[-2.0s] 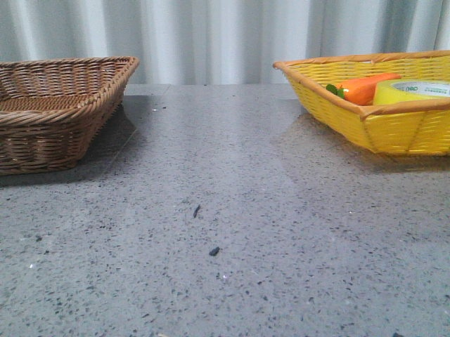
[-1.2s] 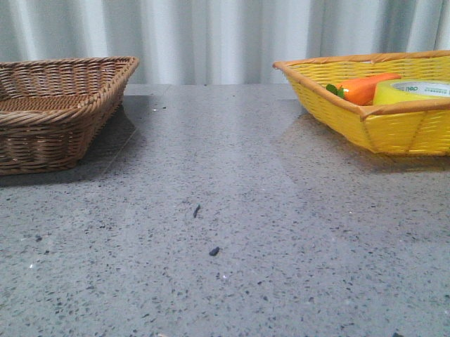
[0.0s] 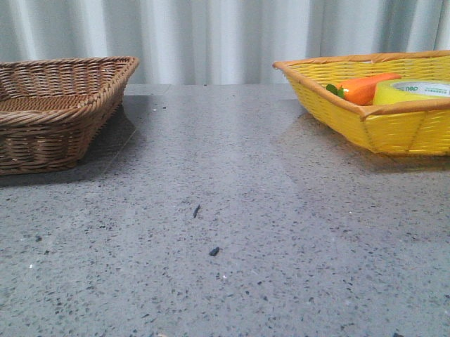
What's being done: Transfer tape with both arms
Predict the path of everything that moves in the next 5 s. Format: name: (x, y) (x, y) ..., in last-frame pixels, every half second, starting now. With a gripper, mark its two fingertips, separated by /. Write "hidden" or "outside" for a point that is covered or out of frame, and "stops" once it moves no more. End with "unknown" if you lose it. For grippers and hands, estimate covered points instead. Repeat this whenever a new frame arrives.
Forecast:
yellow tape roll: (418, 105) (418, 105) (418, 105) (418, 105) (418, 105) (418, 87) (417, 22) hidden (231, 100) (232, 114) (232, 127)
right gripper: outside outside outside outside outside (366, 50)/(423, 58) outside outside (186, 79)/(210, 72) outside outside

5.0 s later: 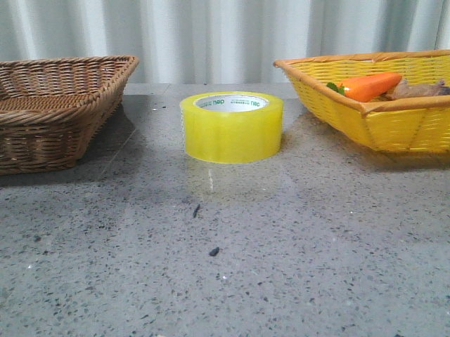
yellow tape roll: (232, 127) (232, 127) (232, 127) (237, 90) (240, 67) hidden (27, 73) (23, 103) stops
left gripper: outside outside (187, 103)/(223, 102) (194, 77)/(219, 76) (198, 62)/(217, 60) outside outside outside outside outside outside

